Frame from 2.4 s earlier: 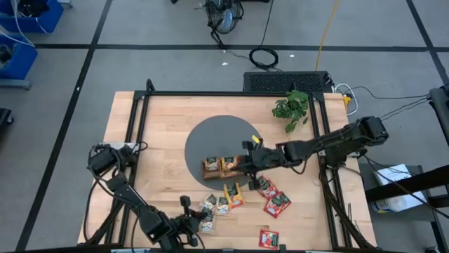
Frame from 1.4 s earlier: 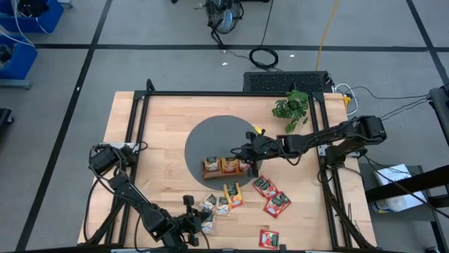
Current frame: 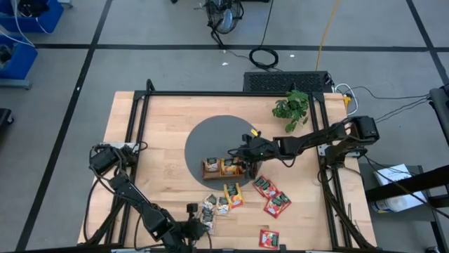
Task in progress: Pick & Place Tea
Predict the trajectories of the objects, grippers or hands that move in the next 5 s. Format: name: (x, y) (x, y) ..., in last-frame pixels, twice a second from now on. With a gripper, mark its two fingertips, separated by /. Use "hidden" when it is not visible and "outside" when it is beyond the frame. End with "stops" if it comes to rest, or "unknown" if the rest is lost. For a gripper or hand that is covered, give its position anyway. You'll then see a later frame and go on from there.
white tea packet: (208, 223) (208, 223) (208, 223) (211, 222) (216, 224) (217, 225) (219, 226) stops
robot's left gripper: (210, 228)/(210, 230) (205, 234)/(205, 236) (204, 234)/(204, 236) (205, 227)/(205, 229) (207, 223)/(208, 225) (208, 222)/(208, 224) (210, 219)/(211, 220) stops
robot's right gripper: (231, 163)/(231, 157) (227, 199)/(225, 192) (216, 218)/(213, 212) (216, 217)/(214, 212) (219, 222)/(216, 217) (217, 215)/(214, 209) (216, 214)/(214, 209) (217, 208)/(215, 202) (219, 206)/(218, 201) (222, 212)/(220, 207) (224, 216)/(222, 211)

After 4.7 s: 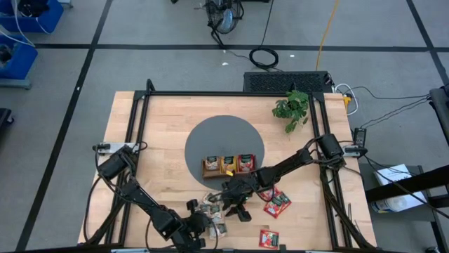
white tea packet: (219, 228) (221, 229) (221, 228) (222, 223) stops
white tea packet: (217, 211) (218, 211) (218, 210) (219, 207) (219, 203) (220, 202) (222, 200) stops
robot's left gripper: (212, 220)/(212, 222) (211, 218)/(212, 220) (211, 217)/(212, 219) (213, 214)/(213, 216) (214, 211)/(215, 213) (215, 209)/(215, 211) (215, 215)/(215, 217) (211, 220)/(211, 222) stops
robot's right gripper: (224, 216)/(222, 211) (225, 212)/(223, 207) (224, 207)/(224, 203) (224, 207)/(223, 202) (222, 205)/(221, 201) (221, 204)/(220, 203) (219, 203)/(219, 203) (215, 184)/(215, 184) (213, 161)/(213, 161) (216, 161)/(216, 161) (215, 164)/(215, 164)

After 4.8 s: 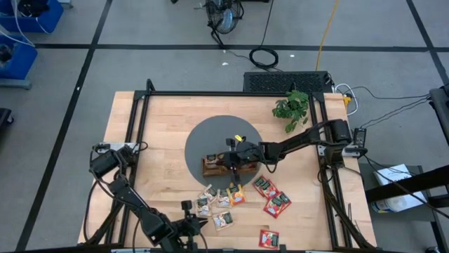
robot's left gripper: (209, 219)/(209, 221) (209, 219)/(210, 220) (211, 216)/(211, 218) (211, 217)/(211, 219) (229, 219)/(229, 221) (244, 212)/(244, 214) (239, 216)/(239, 218) (251, 221)/(250, 223) (259, 220)/(258, 222) (268, 219)/(267, 221) (269, 215)/(268, 216)
robot's right gripper: (215, 163)/(215, 163) (216, 162)/(216, 162) (215, 162)/(215, 158) (229, 155)/(229, 150) (269, 181)/(269, 181) (275, 186)/(275, 186) (275, 191)/(275, 191) (289, 210)/(289, 210) (285, 205)/(285, 205) (286, 207)/(286, 207) (285, 204)/(285, 204)

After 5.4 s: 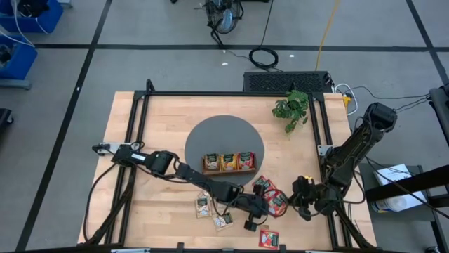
red tea packet: (277, 204) (277, 203) (278, 202) (278, 201) (277, 202) (276, 203) (274, 201) (261, 177) (246, 159) stops
robot's left gripper: (269, 212)/(269, 214) (270, 209)/(270, 211) (270, 208)/(270, 210) (271, 207)/(271, 209) (272, 207)/(271, 209) (266, 217)/(265, 219) (242, 214)/(242, 216) (218, 206)/(218, 207) (209, 208)/(210, 210) (209, 204)/(210, 205) (212, 206)/(212, 208)
robot's right gripper: (287, 205)/(287, 203) (286, 206)/(287, 202) (286, 203)/(287, 199) (283, 203)/(284, 200) (280, 206)/(280, 205) (279, 208)/(279, 208) (277, 207)/(277, 207) (265, 177)/(265, 177) (251, 160)/(251, 160) (248, 156)/(248, 156) (249, 160)/(249, 160)

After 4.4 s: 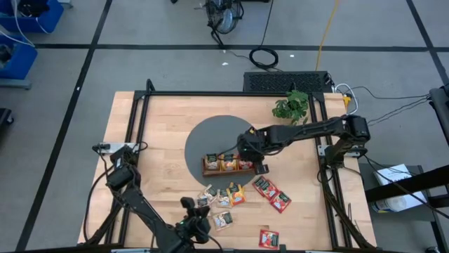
robot's left gripper: (209, 204)/(209, 206) (211, 206)/(212, 208) (212, 207)/(213, 209) (212, 208)/(213, 209) (223, 217)/(223, 218) (234, 202)/(234, 204) (227, 200)/(227, 201) (226, 196)/(227, 198) (226, 192)/(230, 201) (227, 189)/(232, 198) (224, 188)/(229, 195)
robot's right gripper: (249, 156)/(249, 156) (248, 159)/(248, 159) (244, 160)/(244, 156) (247, 166)/(246, 160) (259, 196)/(258, 194) (257, 197)/(257, 197) (257, 206)/(257, 206) (239, 205)/(239, 205) (239, 201)/(239, 201) stops

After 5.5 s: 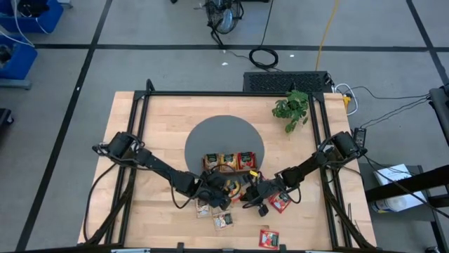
robot's left gripper: (226, 184)/(231, 192) (226, 185)/(232, 193) (230, 191)/(231, 191) (231, 192)/(231, 192) (233, 199)/(233, 199) (232, 203)/(232, 203) (234, 202)/(234, 202) (236, 201)/(236, 201) (237, 200)/(237, 200) (237, 197)/(238, 202) (223, 216)/(224, 222)
robot's right gripper: (241, 199)/(241, 199) (241, 199)/(241, 199) (241, 199)/(241, 199) (241, 202)/(240, 201) (244, 213)/(240, 205) (243, 211)/(239, 201) (240, 204)/(237, 195) (240, 202)/(238, 196) (239, 198)/(239, 198) (240, 197)/(240, 197) (239, 191)/(239, 191)

